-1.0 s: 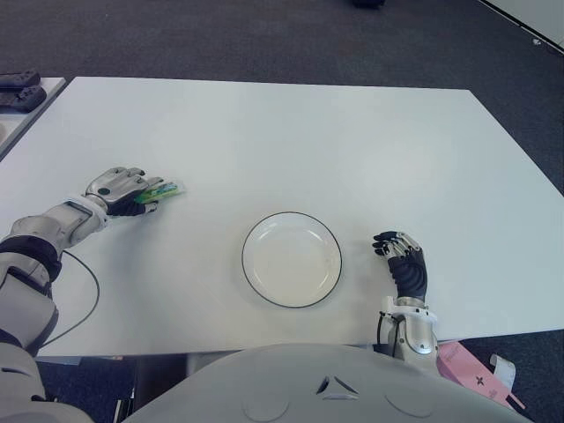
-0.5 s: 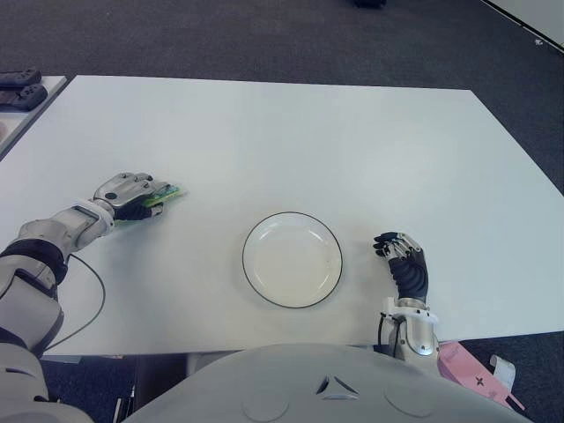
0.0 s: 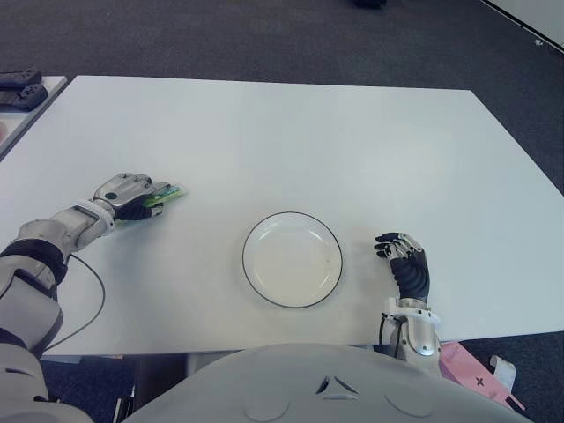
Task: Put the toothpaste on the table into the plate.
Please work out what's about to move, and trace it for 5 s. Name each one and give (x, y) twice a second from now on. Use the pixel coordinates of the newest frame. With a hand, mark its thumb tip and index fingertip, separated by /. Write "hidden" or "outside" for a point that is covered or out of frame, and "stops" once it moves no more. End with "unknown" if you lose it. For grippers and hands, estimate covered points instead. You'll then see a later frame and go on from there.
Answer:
green and white toothpaste tube: (148, 204) (145, 202) (142, 200) (141, 199) (139, 199) (139, 195) (155, 166) (173, 147) (213, 156) (257, 168) (288, 195)
left robot hand: (162, 204)/(169, 186) (155, 202)/(167, 187) (153, 201)/(166, 186) (153, 201)/(165, 186) (152, 201)/(164, 185) (152, 197)/(162, 182) (171, 173)/(185, 152) (188, 155)/(204, 133) (228, 168)/(247, 146) (269, 183)/(292, 162) (296, 211)/(322, 196)
right robot hand: (382, 249)/(375, 239) (383, 249)/(376, 239) (384, 249)/(377, 239) (385, 249)/(378, 238) (385, 248)/(377, 237) (383, 246)/(376, 236) (380, 241)/(373, 232) (380, 240)/(373, 229) (377, 237)/(370, 227) stops

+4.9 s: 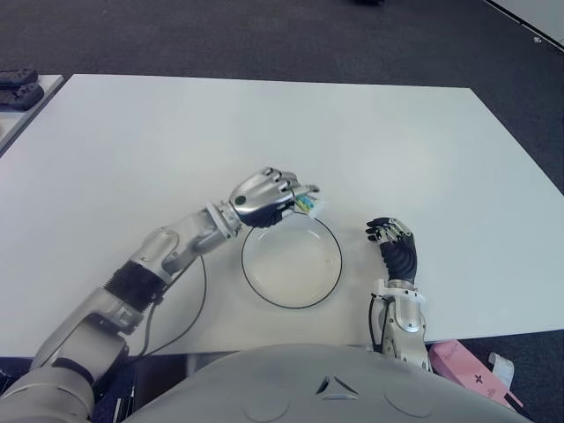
green and white toothpaste tube: (285, 189) (303, 215) (298, 229) (294, 245) (294, 256) (295, 259) stops
left robot hand: (293, 206)/(318, 189) (309, 231)/(336, 220) (303, 242)/(328, 234) (292, 257)/(321, 241) (300, 266)/(330, 227) (300, 264)/(325, 215) (290, 238)/(302, 181) (275, 197)/(268, 134) (230, 164)/(194, 110) (224, 165)/(203, 134) (224, 175)/(209, 153)

